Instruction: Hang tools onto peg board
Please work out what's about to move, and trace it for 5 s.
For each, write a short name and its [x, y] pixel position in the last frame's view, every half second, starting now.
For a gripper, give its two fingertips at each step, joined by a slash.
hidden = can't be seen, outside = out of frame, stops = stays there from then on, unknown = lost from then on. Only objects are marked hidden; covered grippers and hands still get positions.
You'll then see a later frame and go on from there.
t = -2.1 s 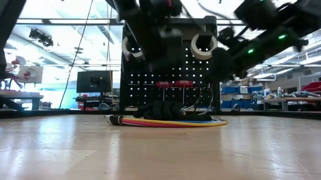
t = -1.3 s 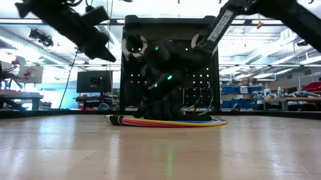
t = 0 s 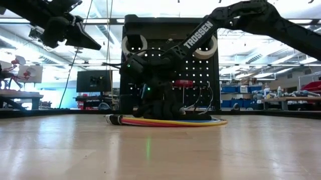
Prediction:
robot's left gripper: [101, 49]/[101, 49] [101, 43]/[101, 43] [110, 54]/[110, 54] [138, 62]/[138, 62] [132, 61]/[132, 62] [135, 93]/[134, 94] [151, 105]/[150, 105] [156, 107]/[155, 107] [148, 105]/[147, 105] [148, 104]/[148, 104] [151, 102]/[150, 101]
robot's right gripper: [146, 114]/[146, 114] [144, 113]/[145, 113] [154, 73]/[154, 73] [200, 46]/[200, 46] [213, 51]/[213, 51] [202, 68]/[202, 68] [202, 70]/[202, 70] [208, 69]/[208, 69] [200, 60]/[201, 60] [198, 56]/[198, 56] [196, 53]/[196, 54]

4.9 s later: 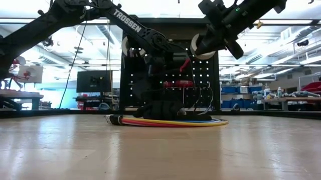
robot's left gripper: [151, 101]/[151, 101] [149, 105]/[148, 104] [148, 108]/[148, 108] [148, 110]/[148, 110] [142, 112]/[142, 111] [140, 99]/[139, 99] [113, 108]/[112, 107] [107, 100]/[106, 100] [125, 72]/[125, 72] [129, 87]/[130, 86] [114, 97]/[114, 97]
robot's right gripper: [196, 54]/[196, 54] [195, 53]/[196, 54] [195, 54]/[195, 54] [195, 52]/[195, 53] [195, 52]/[195, 52] [195, 52]/[195, 53] [198, 48]/[198, 48] [215, 44]/[215, 45] [226, 54]/[226, 54] [226, 57]/[226, 58] [222, 58]/[222, 58]

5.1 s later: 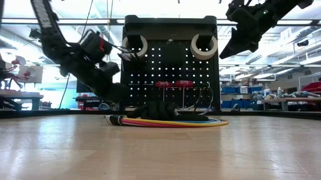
robot's left gripper: [118, 99]/[118, 99] [140, 113]/[140, 113] [148, 116]/[148, 116] [148, 99]/[148, 99] [152, 107]/[152, 107] [146, 111]/[146, 111] [145, 94]/[145, 94] [131, 70]/[132, 70] [143, 93]/[143, 93] [147, 108]/[147, 108] [137, 114]/[137, 114]
robot's right gripper: [220, 57]/[221, 57] [217, 56]/[217, 56] [189, 80]/[190, 80] [183, 85]/[184, 84] [183, 84]/[184, 83] [187, 87]/[188, 86] [187, 87]/[188, 86] [184, 85]/[186, 84] stops

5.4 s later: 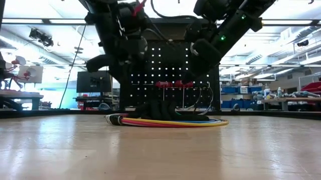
red T-handle hex key: hidden hidden hidden hidden hidden [111, 99] [110, 95] [110, 95] [110, 95] [111, 95] [122, 93]
robot's left gripper: [131, 90]/[130, 90] [126, 103]/[123, 104] [128, 118]/[124, 119] [120, 130]/[120, 130] [111, 106]/[111, 106] [108, 99]/[108, 99] [113, 97]/[113, 97] [113, 96]/[113, 96] [113, 96]/[113, 96] [113, 96]/[113, 96] [114, 88]/[113, 88]
robot's right gripper: [183, 82]/[184, 82] [182, 81]/[183, 81] [178, 76]/[180, 77] [173, 71]/[175, 72] [153, 63]/[156, 64] [131, 90]/[134, 89] [137, 103]/[139, 102] [137, 102]/[138, 101] [135, 101]/[136, 100] [135, 100]/[135, 100] [145, 98]/[145, 98]

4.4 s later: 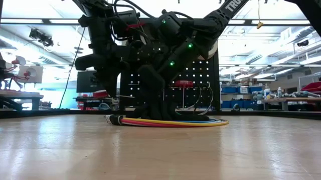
red T-handle hex key: [110, 95] [114, 96] [150, 81] [161, 83] [162, 86] [163, 87] stops
robot's left gripper: [113, 96]/[113, 96] [114, 94]/[112, 94] [118, 45]/[118, 45] [126, 19]/[126, 19] [127, 26]/[127, 26] [127, 26]/[127, 26] [126, 28]/[126, 28] [126, 28]/[126, 28] [126, 28]/[126, 28] [126, 32]/[126, 32] [125, 33]/[125, 33]
robot's right gripper: [135, 100]/[136, 100] [140, 99]/[141, 99] [171, 84]/[171, 84] [171, 85]/[171, 85] [168, 89]/[168, 89] [171, 97]/[171, 97] [172, 99]/[172, 99] [172, 101]/[172, 101] [172, 104]/[172, 104] [170, 107]/[171, 107] [170, 110]/[175, 109]

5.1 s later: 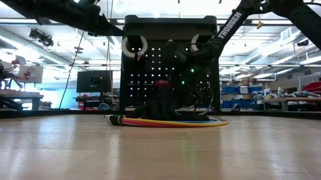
robot's left gripper: [125, 34]/[125, 34] [122, 33]/[122, 33] [120, 37]/[120, 37] [119, 41]/[119, 41] [101, 53]/[101, 53] [90, 63]/[90, 63] [88, 54]/[88, 54] [83, 48]/[83, 48] [78, 48]/[78, 48] stops
robot's right gripper: [169, 109]/[175, 108] [174, 91]/[181, 91] [198, 55]/[200, 57] [230, 42]/[230, 43] [252, 36]/[252, 36] [277, 18]/[276, 19] [277, 20]/[274, 22] [270, 11]/[268, 12] [251, 30]/[250, 32] [242, 38]/[242, 39] [242, 38]/[242, 39]

